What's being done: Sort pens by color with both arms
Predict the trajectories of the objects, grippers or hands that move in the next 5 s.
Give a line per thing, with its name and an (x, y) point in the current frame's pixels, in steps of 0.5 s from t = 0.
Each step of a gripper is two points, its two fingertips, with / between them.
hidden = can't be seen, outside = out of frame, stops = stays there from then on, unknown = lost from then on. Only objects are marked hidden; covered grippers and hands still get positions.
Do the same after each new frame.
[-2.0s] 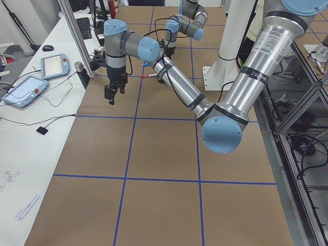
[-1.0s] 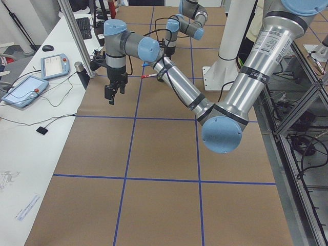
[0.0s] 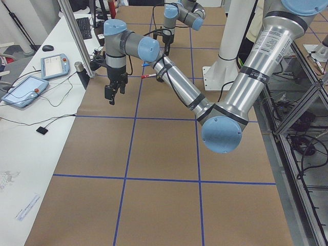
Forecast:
green highlighter pen: hidden hidden hidden (141, 65) (140, 68) (138, 71) (137, 75) (137, 77) (138, 78) stops
robot's right gripper: (166, 59)/(166, 58) (166, 52)/(166, 51) (160, 51)/(160, 50) (150, 58)/(150, 57) (143, 65)/(143, 64) (141, 69)/(141, 68) (141, 71)/(141, 70) (143, 72)/(143, 71) (144, 73)/(143, 71) (144, 74)/(143, 69) (145, 66)/(145, 60)

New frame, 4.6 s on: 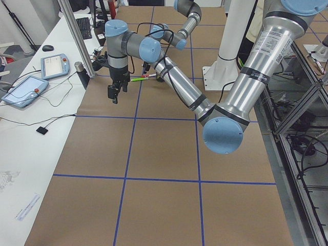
robot's left gripper: (115, 103)/(125, 92) (115, 97)/(123, 86) (122, 88)/(127, 77) (134, 76)/(136, 66) (146, 69)/(146, 60) (155, 63)/(152, 55) (160, 63)/(157, 55) (165, 67)/(163, 60) (167, 70)/(165, 64) (167, 70)/(166, 67) (167, 69)/(166, 67)
robot's right gripper: (144, 73)/(143, 68) (146, 62)/(146, 56) (149, 47)/(148, 41) (150, 38)/(149, 32) (150, 31)/(149, 25) (152, 27)/(150, 21) (153, 21)/(150, 16) stops

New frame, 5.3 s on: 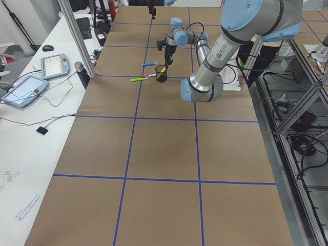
yellow highlighter pen: (162, 72) (162, 71) (162, 69) (162, 64) (162, 58) (153, 59) (143, 59) (136, 61) (137, 65) (138, 69) (138, 73)
robot's left gripper: (167, 69)/(166, 67) (167, 68)/(166, 67) (167, 65)/(167, 64) (169, 60)/(169, 58) (168, 54)/(168, 52) (160, 50)/(160, 48) (151, 52)/(151, 51) (139, 57)/(140, 55) (139, 61)/(139, 59) (145, 67)/(144, 65) (146, 72)/(146, 70)

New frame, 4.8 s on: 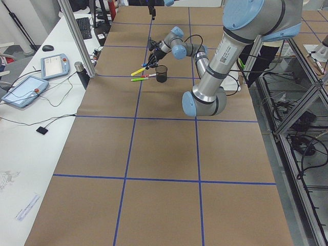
yellow highlighter pen: (139, 71) (138, 75) (137, 79) (139, 81) (140, 83) (140, 84) (140, 84) (140, 84) hidden hidden (140, 84)
robot's left gripper: (146, 69)/(146, 68) (145, 74)/(145, 72) (145, 77)/(144, 76) (144, 77)/(144, 75) (145, 78)/(144, 72) (144, 69)/(144, 62) (143, 67)/(145, 59) (131, 77)/(135, 69) (115, 102)/(123, 92) (107, 131)/(116, 118) (102, 170)/(113, 154)
robot's right gripper: (153, 20)/(151, 15) (153, 20)/(151, 15) (153, 20)/(151, 15) (153, 20)/(150, 15) (153, 20)/(150, 15) (153, 20)/(150, 15) (152, 19)/(150, 13) (151, 15)/(150, 10) (152, 11)/(151, 6) (154, 9)/(153, 4) (157, 8)/(155, 3)

